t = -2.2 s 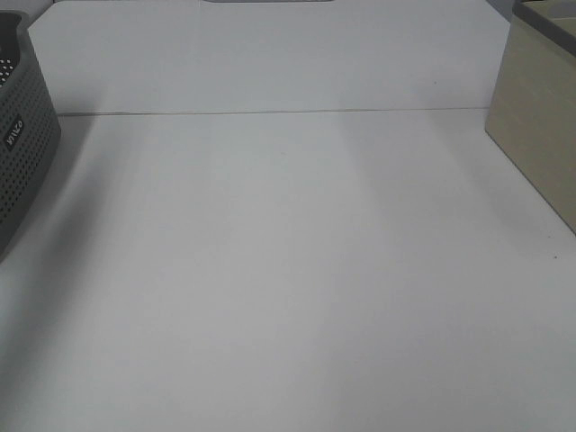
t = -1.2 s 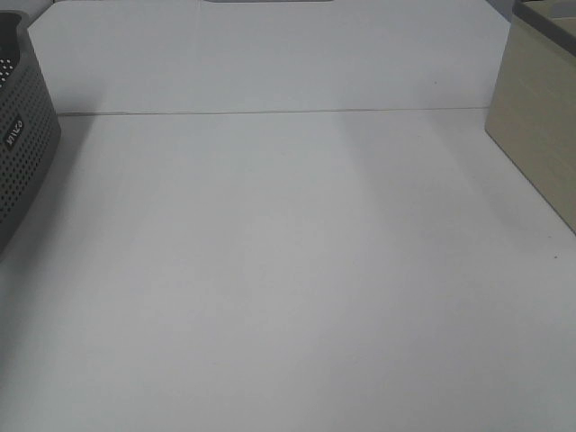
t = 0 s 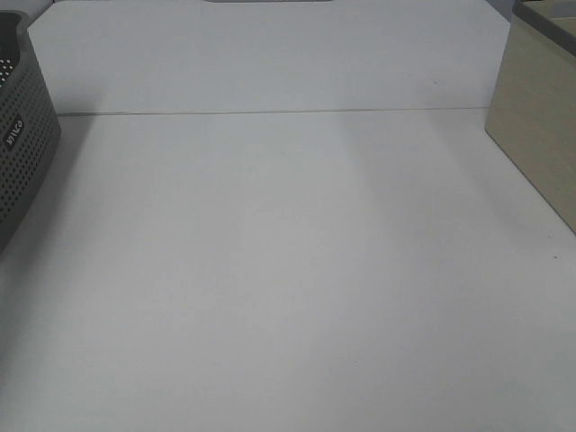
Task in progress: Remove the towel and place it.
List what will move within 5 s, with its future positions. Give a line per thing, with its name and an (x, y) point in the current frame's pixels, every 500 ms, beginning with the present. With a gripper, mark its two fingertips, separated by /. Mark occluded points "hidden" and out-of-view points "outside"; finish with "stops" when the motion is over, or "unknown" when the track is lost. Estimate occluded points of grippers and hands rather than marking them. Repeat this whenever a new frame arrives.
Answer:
blue towel: hidden hidden hidden hidden hidden (33, 79) (50, 80) (61, 79) (61, 80) (67, 81) (74, 77)
right gripper: outside outside outside outside outside (475, 213)/(517, 138) (362, 150)/(381, 102) (212, 117)/(225, 75) (82, 116)/(109, 74) (70, 115)/(96, 84) (84, 105)/(97, 88)

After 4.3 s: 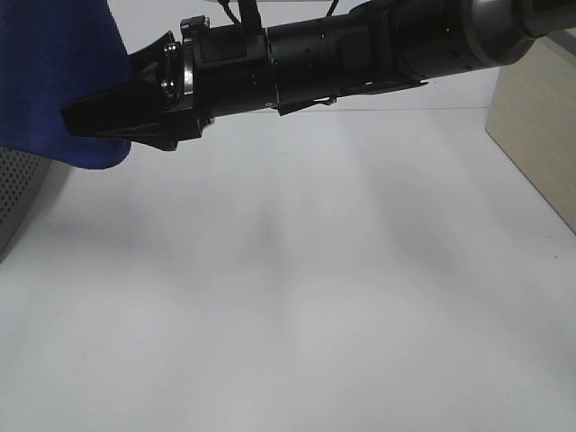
blue towel: (63, 83) (71, 79) (78, 74) (113, 52) (226, 66) (297, 91) (259, 95) (264, 92) (248, 87) (290, 67) (285, 60)
right gripper: (64, 120)/(95, 83) (77, 110)/(96, 86) (91, 100)/(97, 90) (190, 41)/(192, 33) outside outside outside outside outside outside outside

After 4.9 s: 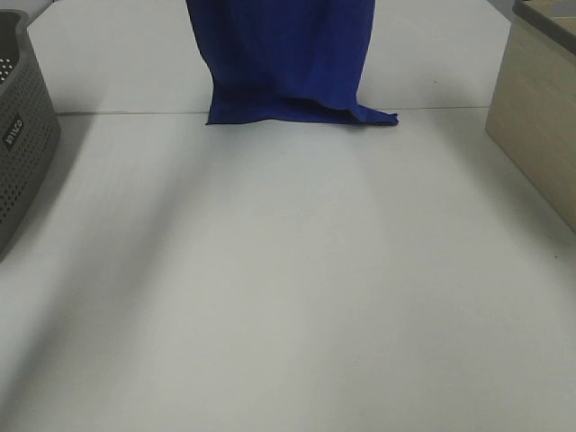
blue towel: (284, 58) (287, 72) (290, 88) (293, 129) (296, 169) (294, 241) (283, 305) (282, 311) stops
right gripper: outside outside outside outside outside (477, 244)/(489, 258) (497, 382)/(511, 398) outside outside outside outside

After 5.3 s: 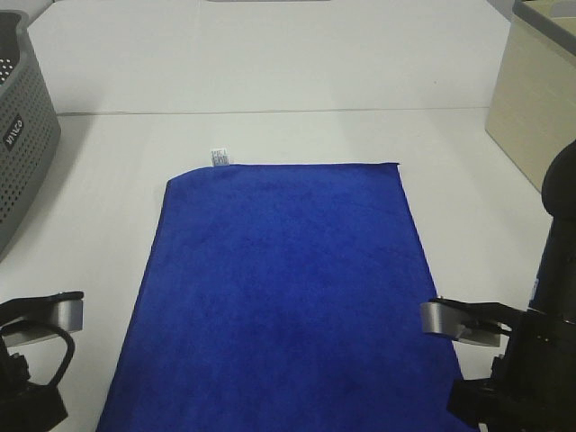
left gripper: outside outside outside (82, 384)/(29, 377) (96, 233)/(47, 227) (108, 165)/(64, 167) (135, 161)/(96, 169) (152, 170)/(115, 181) (159, 175)/(125, 188) (158, 175)/(124, 186) (172, 175)/(139, 187)
right gripper: outside outside outside (472, 372)/(524, 368) (464, 185)/(510, 197) (454, 125)/(495, 145) (429, 129)/(475, 150) (418, 147)/(462, 166) (411, 156)/(454, 174) (399, 162)/(443, 179) (377, 167)/(421, 181)

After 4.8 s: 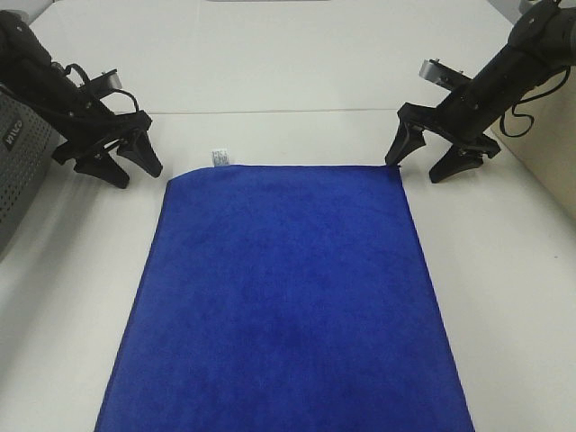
blue towel: (284, 311) (284, 311) (284, 311) (284, 310) (283, 300) (280, 281) (274, 269) (270, 265) (269, 271) (268, 274) (266, 276)
left gripper: (158, 175)/(124, 186) (193, 176)/(160, 187) (205, 182)/(188, 188) (213, 184)/(208, 186) (207, 157)/(203, 159) (202, 113)/(197, 116) (205, 84)/(201, 89) (212, 78)/(208, 83) (214, 89)/(210, 94) (215, 95)/(211, 100) (215, 98)/(211, 103)
right gripper: (389, 164)/(433, 180) (360, 171)/(403, 182) (367, 178)/(390, 184) (376, 184)/(380, 185) (371, 152)/(375, 154) (362, 98)/(365, 100) (357, 77)/(360, 82) (351, 72)/(355, 79) (349, 82)/(353, 90) (347, 85)/(351, 93) (346, 89)/(350, 96)

